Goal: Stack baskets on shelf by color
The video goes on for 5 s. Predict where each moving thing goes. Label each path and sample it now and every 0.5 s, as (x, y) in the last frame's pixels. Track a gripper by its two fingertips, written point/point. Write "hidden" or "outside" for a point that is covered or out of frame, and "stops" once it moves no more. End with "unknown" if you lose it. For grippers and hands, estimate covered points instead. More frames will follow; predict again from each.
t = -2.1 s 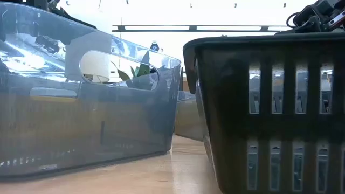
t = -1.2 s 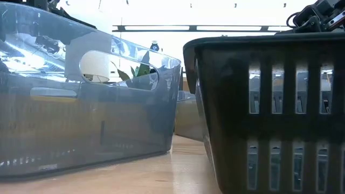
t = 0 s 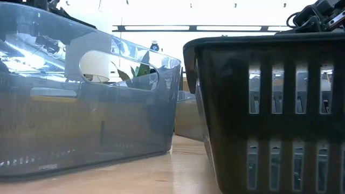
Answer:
robot's right gripper: (273, 38)/(270, 40) (273, 38)/(271, 40) (273, 38)/(271, 40) (273, 38)/(270, 40) (273, 38)/(271, 40) (273, 38)/(270, 40) (273, 38)/(270, 40) (273, 38)/(270, 40) (265, 14)/(264, 16) outside outside

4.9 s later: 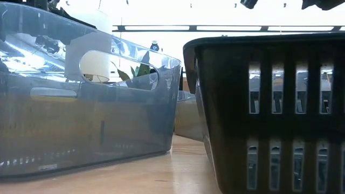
black slotted basket: (286, 114) (286, 114) (286, 114) (286, 114) (286, 114) (286, 114) (286, 114) (286, 114) (292, 111) (293, 39) (295, 17)
robot's left gripper: (96, 30)/(96, 29) (96, 30)/(96, 29) (96, 26)/(96, 25) (96, 22)/(96, 20) (96, 16)/(95, 12) (96, 21)/(95, 14) (96, 19)/(95, 12) (96, 20)/(95, 13) stops
robot's right gripper: outside outside outside (265, 7)/(264, 11) (335, 6)/(323, 19) outside outside outside outside outside outside

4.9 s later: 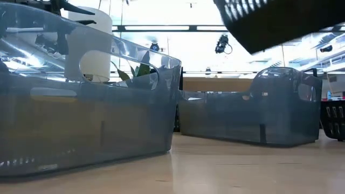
black slotted basket: (288, 11) (323, 41) (326, 67) (336, 75) (335, 96) (335, 112) (338, 113) stops
translucent gray bin: (249, 111) (249, 111) (247, 110) (239, 107) stops
robot's left gripper: (96, 21)/(95, 15) (96, 21)/(95, 15) (96, 21)/(95, 15) (96, 21)/(95, 14) (96, 21)/(95, 14) (96, 20)/(95, 15) (96, 21)/(95, 15) (96, 25)/(96, 20) (97, 25)/(96, 20) (97, 27)/(97, 22) (97, 23)/(96, 19)
robot's right gripper: outside outside outside outside outside outside outside (337, 40)/(311, 48) (211, 41)/(210, 49) (191, 38)/(194, 47) (160, 59)/(162, 63)

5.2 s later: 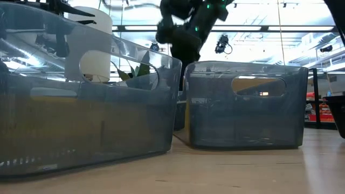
black slotted basket: (177, 116) (177, 116) (177, 116) (177, 116) (180, 113) (191, 87) (205, 50) (300, 31) (325, 78) hidden hidden
translucent gray bin: (239, 107) (250, 106) (271, 107) stops
robot's left gripper: (96, 21)/(96, 17) (96, 22)/(96, 18) (96, 23)/(96, 18) (96, 24)/(96, 20) (96, 22)/(95, 17) (96, 22)/(95, 18) (96, 22)/(95, 18) (96, 26)/(95, 22) (96, 29)/(96, 25) stops
robot's right gripper: (166, 81)/(168, 83) (177, 90)/(174, 93) (167, 86)/(166, 88) (168, 104)/(167, 105) (179, 117)/(178, 117) (181, 82)/(181, 82) (222, 28)/(222, 28) outside outside outside outside

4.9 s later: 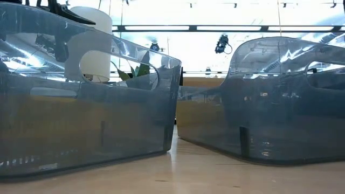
black slotted basket: hidden hidden hidden hidden hidden hidden (294, 42) (290, 51) (286, 62) (284, 65) (284, 69)
black slotted basket: hidden hidden hidden hidden hidden hidden (294, 46) (290, 55) (286, 65) (284, 69) (284, 72)
black slotted basket: hidden hidden hidden hidden hidden hidden (294, 38) (290, 48) (286, 58) (284, 62) (284, 66)
robot's right gripper: outside outside outside outside outside (342, 45)/(341, 45) (308, 39)/(308, 40) (303, 47)/(302, 47) (294, 54)/(293, 54) (286, 58)/(285, 58) (283, 73)/(282, 73)

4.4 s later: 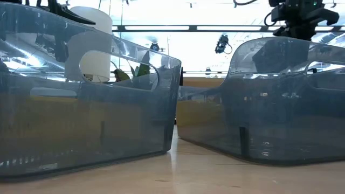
black slotted basket: (284, 65) (284, 68) (284, 72) (285, 75) stops
black slotted basket: (284, 68) (284, 71) (284, 75) (285, 79) stops
black slotted basket: (284, 61) (284, 65) (284, 69) (285, 72) stops
robot's left gripper: (96, 29)/(96, 24) (96, 29)/(96, 24) (96, 29)/(96, 24) (96, 29)/(96, 24) (96, 29)/(96, 24) (96, 29)/(96, 24) (97, 27)/(97, 23) (96, 25)/(96, 23) (53, 56)/(54, 51) (0, 64)/outside (4, 90)/(5, 86)
robot's right gripper: (286, 57)/(286, 57) (282, 70)/(281, 70) (287, 75)/(286, 75) (293, 77)/(289, 76) (288, 64)/(284, 63) (271, 36)/(269, 38) (252, 19)/(251, 25) (239, 16)/(238, 23) (236, 21)/(234, 27) (236, 18)/(236, 25) (237, 17)/(236, 24)

